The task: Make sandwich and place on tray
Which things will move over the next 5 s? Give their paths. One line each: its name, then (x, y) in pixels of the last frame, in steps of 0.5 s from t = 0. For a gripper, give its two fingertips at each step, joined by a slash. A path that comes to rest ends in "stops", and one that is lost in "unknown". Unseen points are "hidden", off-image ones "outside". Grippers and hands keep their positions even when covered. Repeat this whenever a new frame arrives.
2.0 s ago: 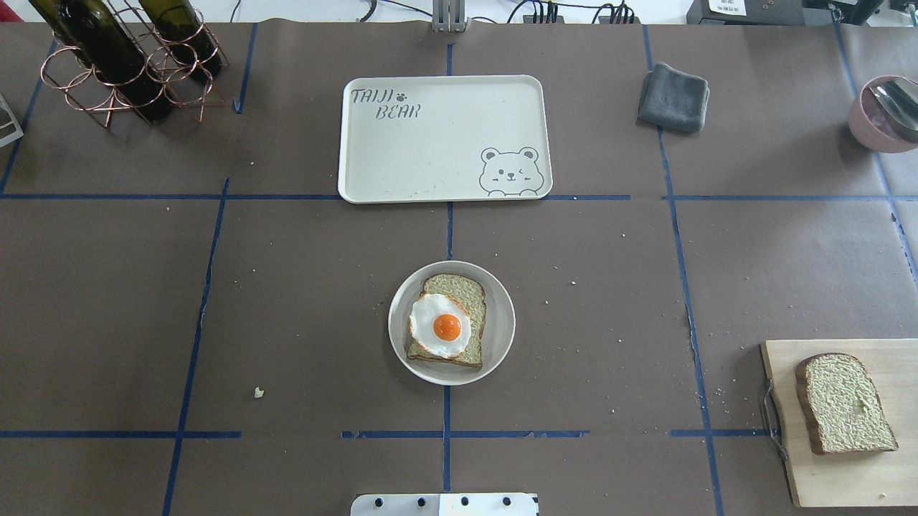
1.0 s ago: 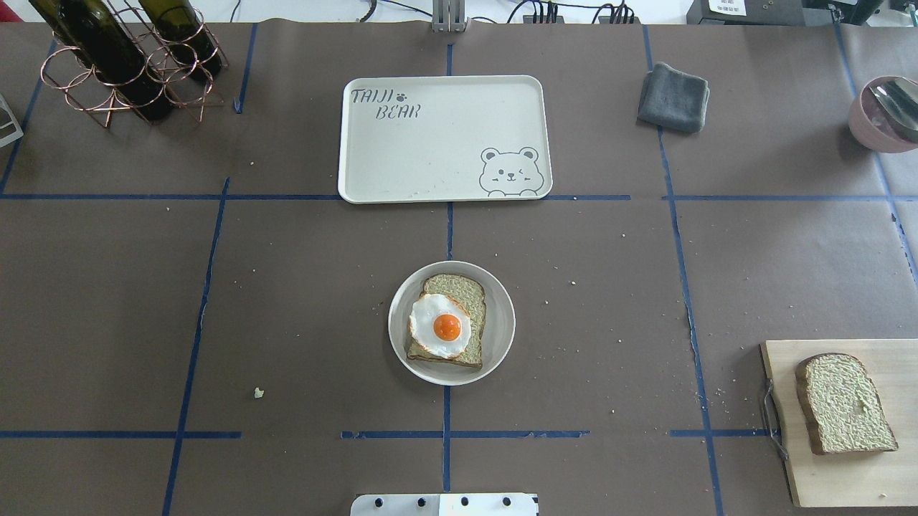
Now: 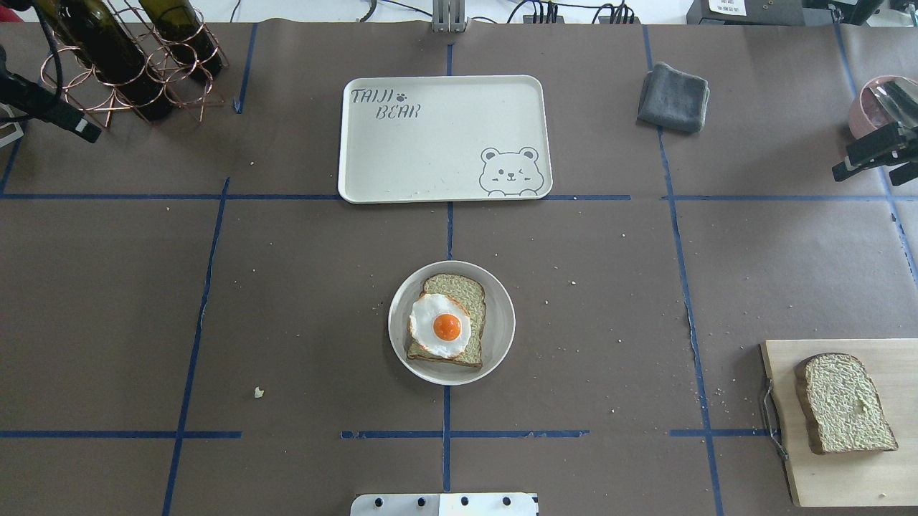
plain bread slice: (845, 404) (845, 404) (845, 404) (845, 404) (845, 404) (845, 404) (846, 404) (842, 400) (798, 370) (723, 305) (557, 266)
robot's left gripper: (45, 116)/(88, 136) (130, 151)/(178, 156) (193, 182)/(241, 180) (212, 186)/(261, 183) (220, 188)/(268, 184) stops
robot's right gripper: (838, 177)/(890, 180) (847, 252)/(899, 260) (850, 337)/(904, 344) (850, 386)/(901, 389) (855, 402)/(895, 403) (861, 409)/(896, 410) (861, 410)/(890, 411) (860, 406)/(869, 406) (842, 380)/(850, 380) (758, 314)/(761, 315) (584, 274)/(587, 275)

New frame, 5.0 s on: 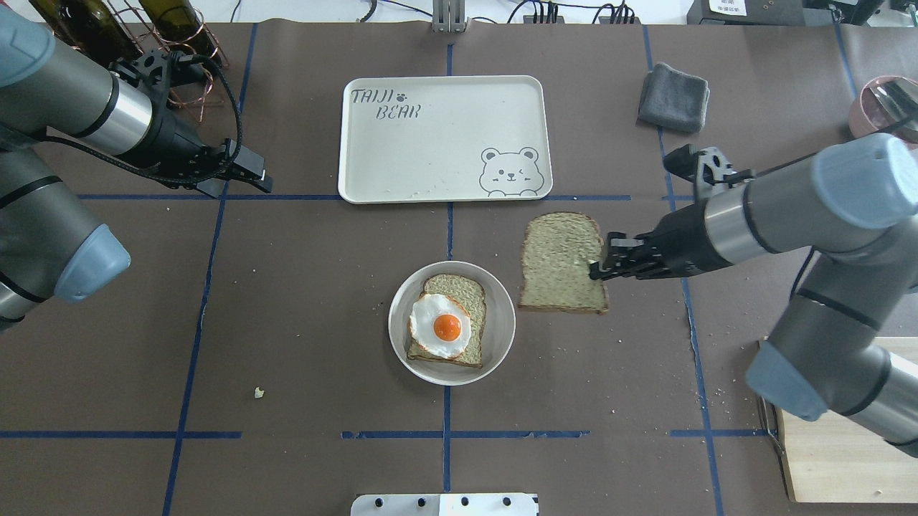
plain bread slice: (564, 264) (464, 294) (449, 303) (447, 308) (446, 310) (446, 310) (446, 310) (449, 319) (457, 310) (458, 276) (450, 208)
round white plate: (452, 322) (452, 322) (452, 322) (452, 322) (452, 322) (452, 322) (452, 323) (453, 332) (459, 325) (462, 293) (457, 226)
bread slice with egg: (448, 321) (448, 321) (448, 321) (448, 321) (448, 321) (448, 321) (448, 321) (448, 332) (453, 327) (456, 295) (452, 227)
fried egg: (440, 325) (440, 325) (440, 325) (440, 325) (440, 325) (440, 325) (440, 326) (440, 335) (447, 329) (450, 298) (447, 230)
robot's left gripper: (219, 192)/(268, 188) (221, 195)/(270, 191) (221, 196)/(271, 192) (236, 208)/(285, 204) (296, 246)/(346, 240) (350, 317)/(392, 313) (375, 340)/(401, 338) (390, 339)/(398, 339) (398, 331)/(401, 331) (399, 303)/(401, 302) (407, 232)/(409, 230)
robot's right gripper: (596, 273)/(599, 274) (483, 304)/(487, 304) (469, 317)/(474, 317) (461, 295)/(494, 300) (511, 221)/(565, 235) (586, 196)/(642, 196) (611, 194)/(667, 190) (613, 193)/(669, 190) (619, 191)/(674, 188) (631, 191)/(687, 188) (718, 190)/(772, 180)

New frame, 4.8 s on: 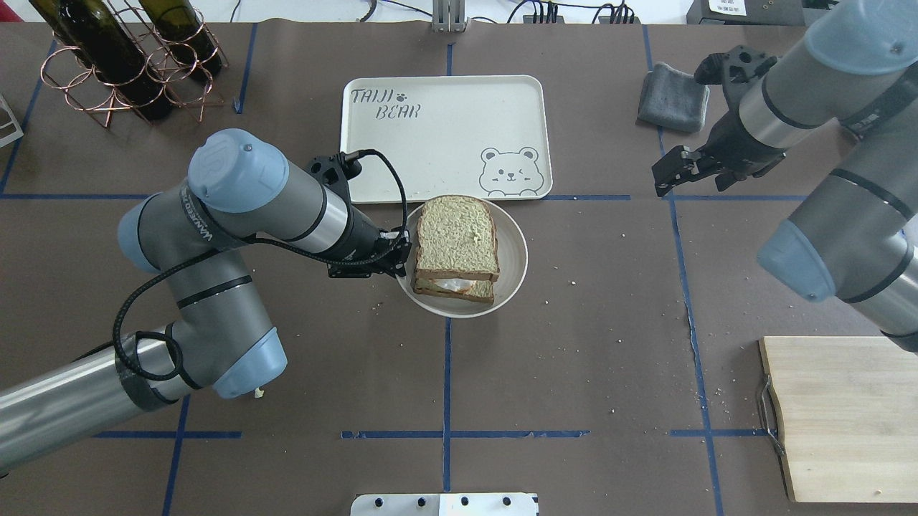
plain bread slice: (456, 239) (438, 149) (431, 100) (435, 105) stops
round white plate: (462, 258) (447, 166) (440, 115) (441, 118) stops
bread slice with egg: (456, 259) (445, 168) (441, 120) (443, 123) stops
fried egg: (450, 262) (441, 169) (438, 119) (440, 122) stops
robot's left gripper: (401, 257)/(404, 256) (403, 193)/(405, 191) (407, 158)/(408, 156) (410, 156)/(412, 153) (364, 187)/(392, 149) (294, 192)/(341, 171) (171, 148)/(231, 152) (2, 100)/(64, 123) outside outside outside
robot's right gripper: (680, 191)/(735, 184) (782, 184)/(835, 171) (844, 171)/(897, 158) (860, 167)/(914, 155) (864, 165)/outside (887, 160)/outside outside outside outside outside outside

